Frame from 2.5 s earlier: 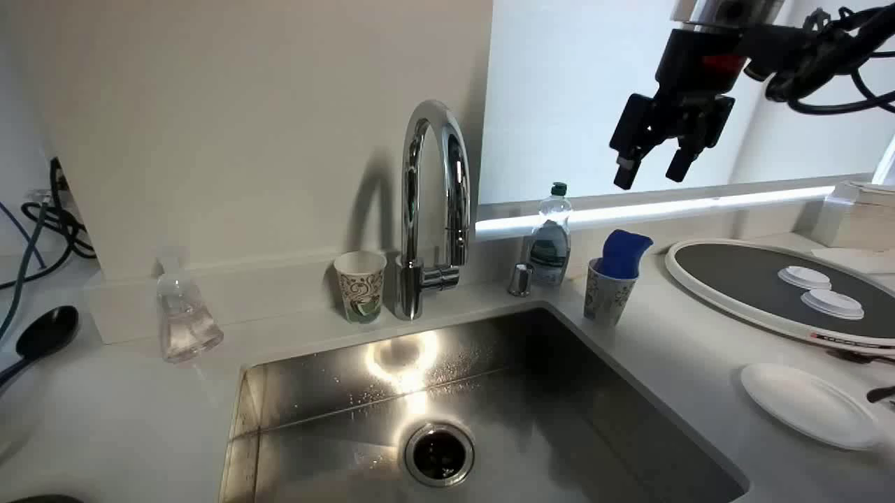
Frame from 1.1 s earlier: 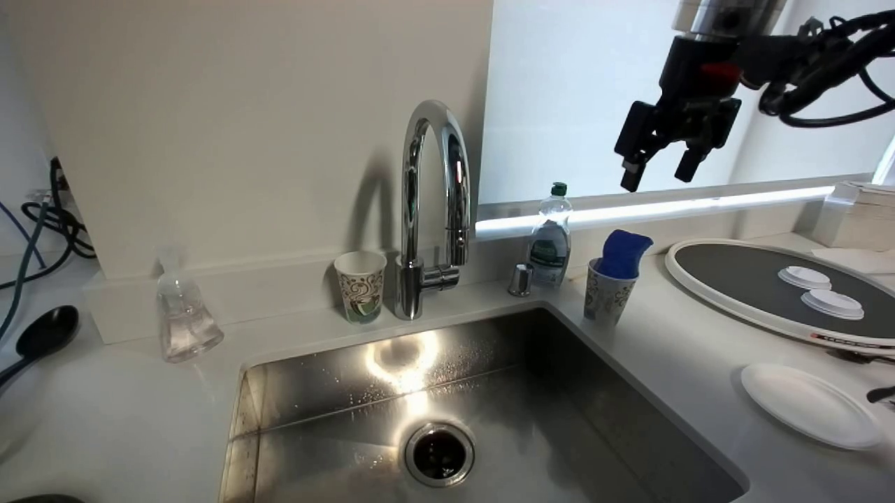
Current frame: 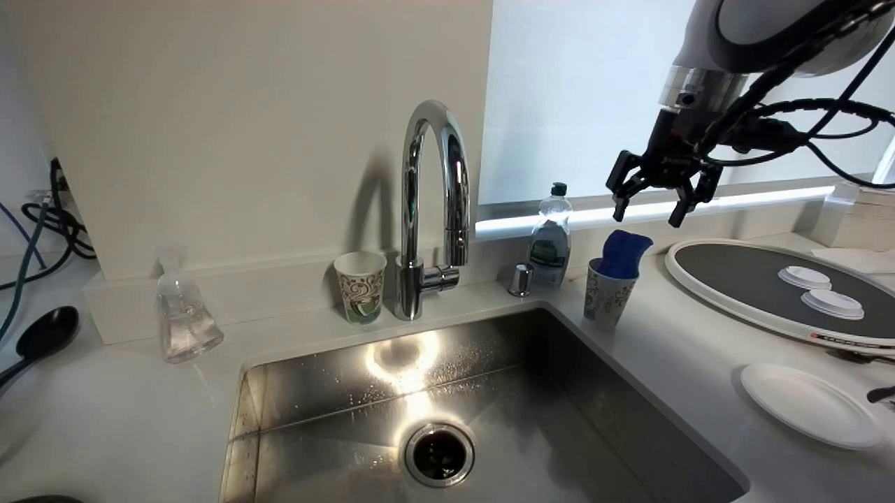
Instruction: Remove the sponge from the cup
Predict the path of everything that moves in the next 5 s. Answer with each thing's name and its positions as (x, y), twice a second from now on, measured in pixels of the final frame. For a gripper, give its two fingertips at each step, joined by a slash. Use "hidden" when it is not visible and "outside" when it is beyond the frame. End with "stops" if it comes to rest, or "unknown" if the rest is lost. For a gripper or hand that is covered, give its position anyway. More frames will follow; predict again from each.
gripper: (672, 225)/(620, 221) (672, 227)/(620, 222) (659, 234)/(612, 225) (648, 229)/(606, 215) (644, 222)/(605, 210) (643, 228)/(606, 218) (646, 230)/(610, 223) (645, 233)/(612, 228) (638, 240)/(617, 237) (634, 242)/(621, 241) (628, 240)/(626, 240)

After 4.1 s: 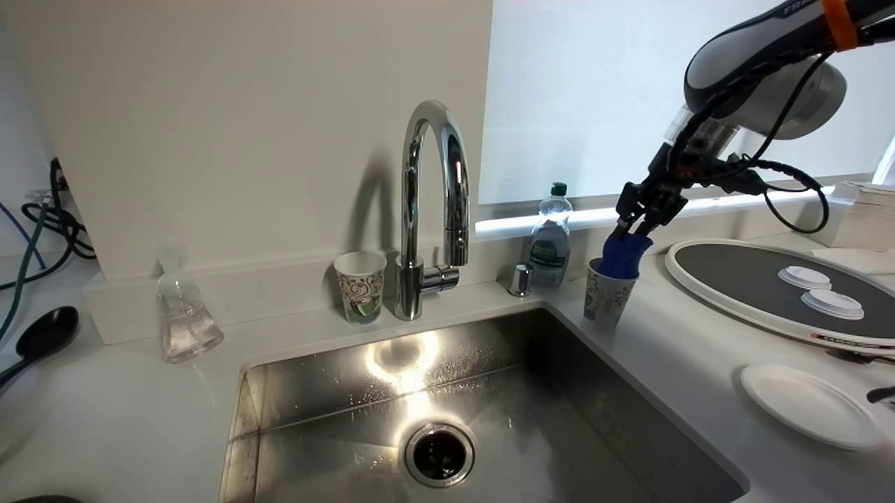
blue sponge: (620, 263) (620, 263) (620, 260) (621, 252) (622, 243) (623, 234) (627, 219) (643, 219) (670, 243) (697, 267) (712, 291)
gripper: (637, 241)/(619, 239) (632, 242)/(623, 241) (628, 239)/(626, 239) (629, 229)/(627, 229) (630, 219)/(628, 219) (631, 214)/(629, 213) (634, 196)/(632, 196) (654, 185)/(652, 184) (696, 204)/(694, 203) (712, 237)/(709, 237) (719, 271)/(716, 270)

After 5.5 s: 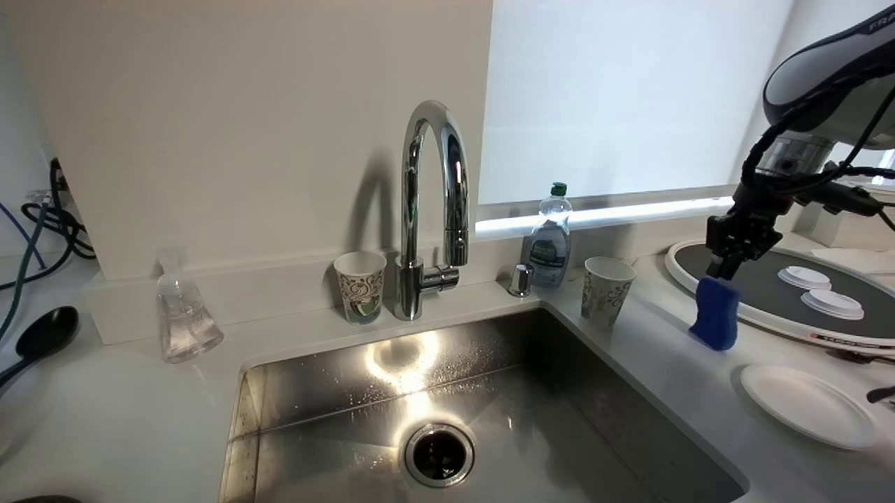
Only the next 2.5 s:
blue sponge: (716, 313) (707, 327) (691, 354) stops
gripper: (725, 279)/(715, 277) (738, 275)/(704, 268) (743, 268)/(702, 260) (744, 252)/(703, 244) (751, 237)/(715, 230) (766, 240)/(735, 236)

